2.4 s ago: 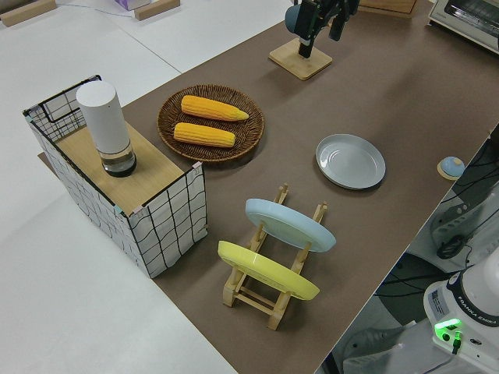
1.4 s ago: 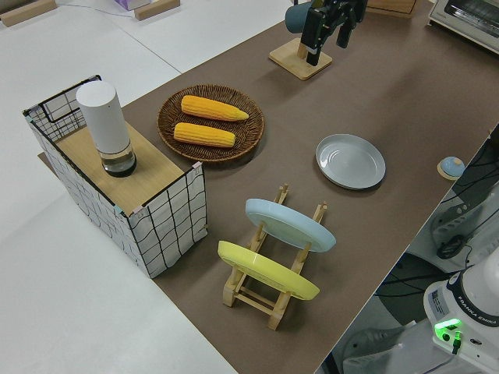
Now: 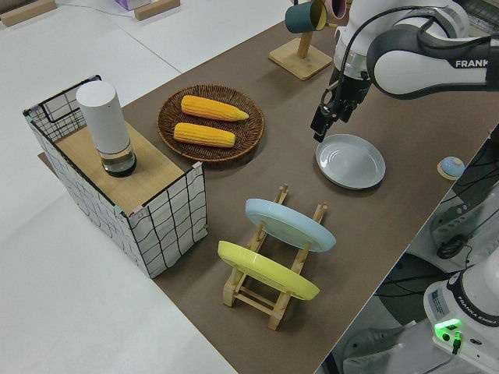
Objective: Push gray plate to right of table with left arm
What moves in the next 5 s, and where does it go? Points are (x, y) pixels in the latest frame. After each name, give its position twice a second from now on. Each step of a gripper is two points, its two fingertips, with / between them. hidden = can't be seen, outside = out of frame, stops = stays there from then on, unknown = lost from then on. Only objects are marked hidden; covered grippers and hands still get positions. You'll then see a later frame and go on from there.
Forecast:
gray plate: (351, 161) (351, 161) (351, 161) (351, 161) (350, 161) (349, 160) (347, 160) (358, 145) (372, 128) (385, 112) (397, 100)
robot's left gripper: (341, 122)/(318, 140) (340, 141)/(319, 159) (340, 152)/(319, 171) (337, 163)/(317, 181) (336, 166)/(317, 183) (327, 176)/(323, 180) (325, 177)/(325, 177) (334, 165)/(334, 165) (356, 147)/(356, 147) (372, 130)/(372, 130) (390, 114)/(390, 114)

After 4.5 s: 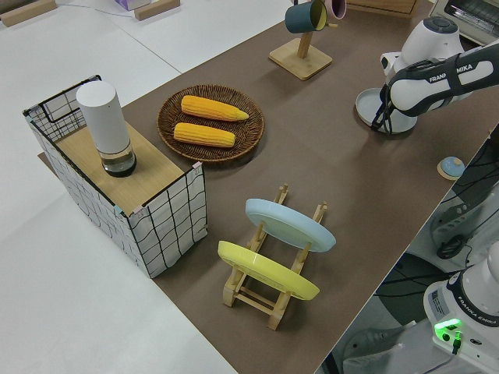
gray plate: (386, 111) (397, 99) (409, 87) (420, 76) stops
robot's left gripper: (373, 129)/(373, 129) (392, 113)/(392, 113) (407, 101)/(407, 101) (412, 94)/(412, 94) (414, 91)/(413, 92) (417, 84)/(412, 97) (416, 80)/(410, 97) (409, 77)/(401, 92) (400, 74)/(388, 89) (391, 69)/(377, 84) (380, 67)/(361, 82)

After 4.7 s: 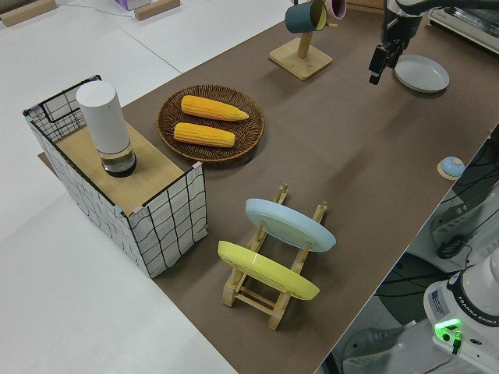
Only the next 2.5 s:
robot's left gripper: (388, 69)/(372, 84) (377, 66)/(356, 82) (361, 66)/(337, 81) (349, 72)/(323, 88) (344, 70)/(317, 86) (343, 61)/(315, 77)

